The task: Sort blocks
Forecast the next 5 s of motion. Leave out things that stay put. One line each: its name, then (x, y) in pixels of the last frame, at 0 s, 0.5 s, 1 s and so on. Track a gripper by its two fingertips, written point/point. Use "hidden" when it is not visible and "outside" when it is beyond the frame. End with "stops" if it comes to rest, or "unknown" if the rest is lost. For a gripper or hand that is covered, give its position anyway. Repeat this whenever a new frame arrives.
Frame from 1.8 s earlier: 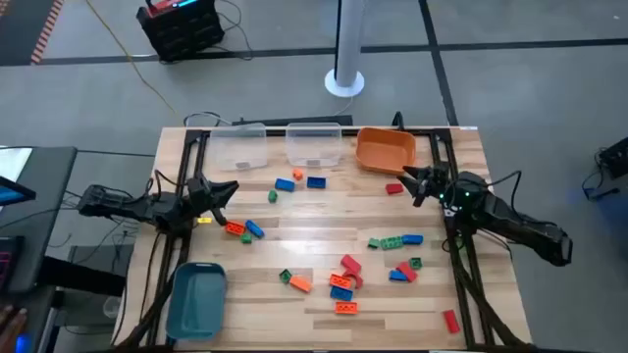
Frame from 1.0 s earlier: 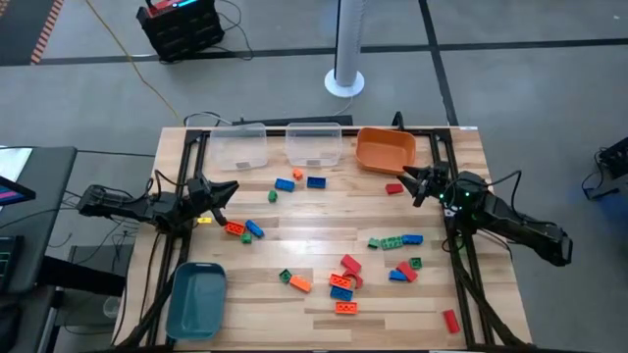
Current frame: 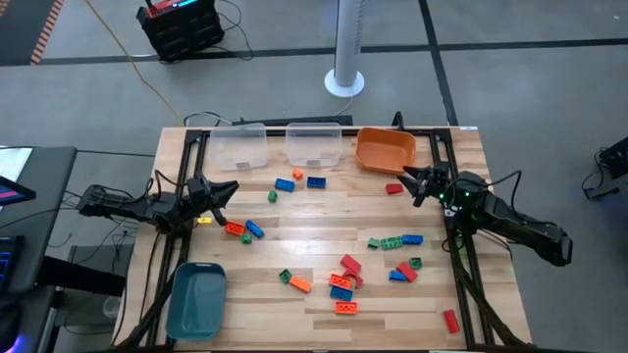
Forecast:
robot's right gripper: (396, 176)/(402, 168) (396, 176)/(402, 168) (396, 176)/(402, 168) (393, 188)/(396, 178) (384, 187)/(391, 176) (379, 201)/(382, 186) (385, 204)/(383, 189) (391, 200)/(387, 186) stops

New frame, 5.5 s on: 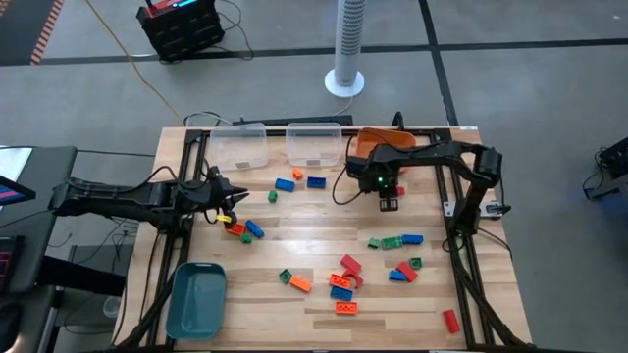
red block: (396, 191) hidden hidden hidden (381, 156) stops
robot's left gripper: (248, 190)/(249, 193) (249, 193)/(250, 196) (249, 193)/(250, 196) (249, 195)/(250, 197) (253, 192)/(254, 194) (255, 180)/(256, 183) (256, 179)/(257, 181) (256, 183)/(257, 186) (256, 188)/(257, 191) stops
robot's right gripper: (390, 195)/(389, 188) (373, 152)/(375, 145) (376, 157)/(380, 148) (365, 170)/(369, 154) (348, 238)/(347, 221) (342, 255)/(347, 240) (342, 261)/(351, 247) (340, 261)/(352, 249) (340, 264)/(352, 252) (344, 263)/(354, 250) (352, 251)/(356, 245)

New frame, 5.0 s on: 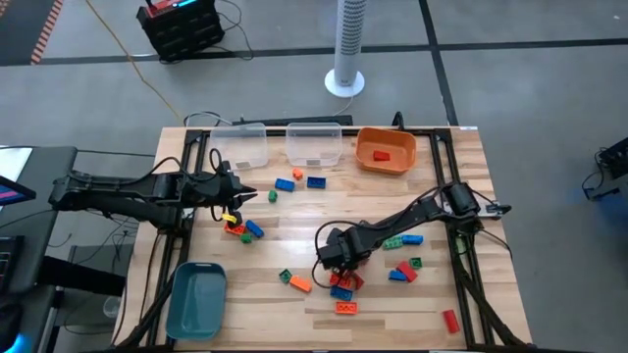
red block: (359, 261) hidden hidden (394, 149) stops
robot's left gripper: (257, 191)/(257, 194) (257, 189)/(258, 192) (268, 174)/(269, 177) (268, 172)/(269, 175) (268, 175)/(268, 178) (269, 176)/(269, 179) (267, 181)/(268, 183) stops
robot's right gripper: (352, 251)/(356, 245) (354, 194)/(358, 187) (373, 144)/(379, 139) (374, 146)/(384, 137) (357, 202)/(364, 188) (373, 237)/(378, 223) (372, 246)/(370, 230) (373, 248)/(370, 232) (375, 248)/(372, 233) (379, 246)/(377, 233) (369, 242)/(368, 234)

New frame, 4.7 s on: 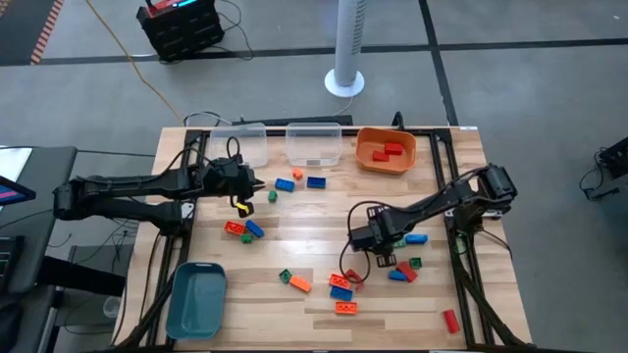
blue block: (316, 182) (316, 182) (316, 182) (316, 182) (316, 182) (316, 182) (316, 182) hidden hidden hidden (291, 212)
robot's left gripper: (265, 183)/(265, 186) (264, 183)/(265, 186) (263, 184)/(264, 187) (266, 181)/(267, 184) (267, 183)/(267, 185) (265, 184)/(266, 187) (263, 191)/(263, 194) (266, 198)/(267, 201) (266, 198)/(266, 201) (268, 198)/(268, 203) (281, 202)/(277, 216)
robot's right gripper: (377, 245)/(375, 233) (366, 238)/(364, 229) (328, 203)/(330, 195) (314, 152)/(318, 145) (304, 140)/(310, 132) (303, 161)/(304, 148) (301, 190)/(302, 176) (314, 188)/(316, 175) (319, 191)/(321, 180) (309, 199)/(310, 193) (301, 218)/(300, 212)

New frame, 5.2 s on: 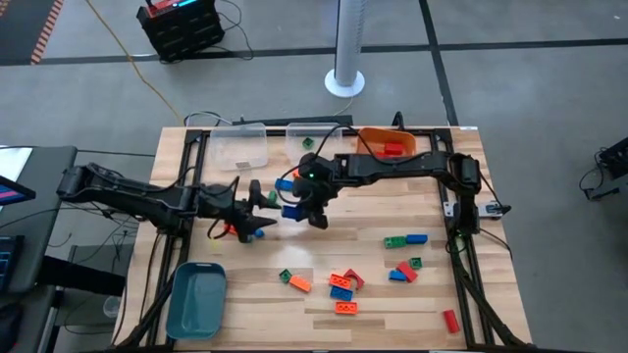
blue block: (291, 212) (291, 218) (289, 219) (270, 191) (244, 145) (239, 148) stops
robot's left gripper: (282, 209)/(277, 221) (291, 210)/(287, 222) (291, 218)/(289, 222) (269, 181)/(270, 187) (241, 144)/(245, 148) (235, 147)/(239, 151) (233, 145)/(242, 153) (249, 173)/(255, 183) (265, 189)/(270, 199) (273, 188)/(280, 196) (271, 188)/(278, 197)
robot's right gripper: (296, 219)/(295, 213) (295, 226)/(295, 220) (295, 225)/(294, 217) (304, 209)/(306, 194) (316, 219)/(319, 203) (314, 222)/(316, 206) (309, 218)/(310, 201) (288, 203)/(291, 187) (302, 195)/(306, 179) (311, 194)/(315, 177) (315, 203)/(318, 187)

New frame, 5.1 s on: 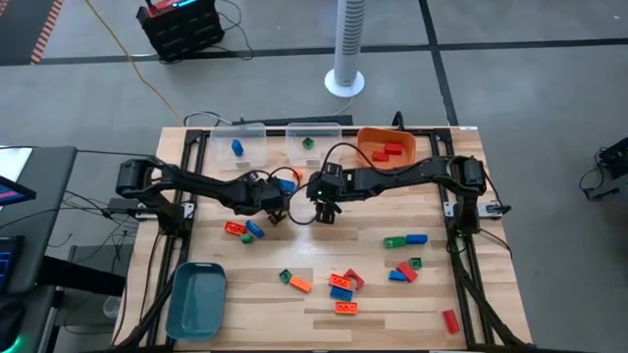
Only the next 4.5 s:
small green block: hidden hidden (275, 171) hidden hidden hidden hidden (272, 187) hidden hidden
small orange block: (297, 175) (297, 175) (321, 172) hidden (326, 172) stops
robot's left gripper: (270, 186)/(276, 196) (265, 184)/(272, 193) (268, 190)/(274, 200) (274, 176)/(280, 186) (279, 163)/(282, 173) (276, 172)/(278, 183) (273, 184)/(274, 196) (267, 182)/(273, 191) stops
robot's right gripper: (315, 204)/(318, 187) (313, 205)/(316, 188) (316, 206)/(319, 190) (313, 196)/(317, 179) (312, 204)/(315, 187) (312, 205)/(315, 188) (312, 204)/(316, 187) (308, 214)/(312, 197) (305, 218)/(309, 201) (303, 219)/(307, 202)

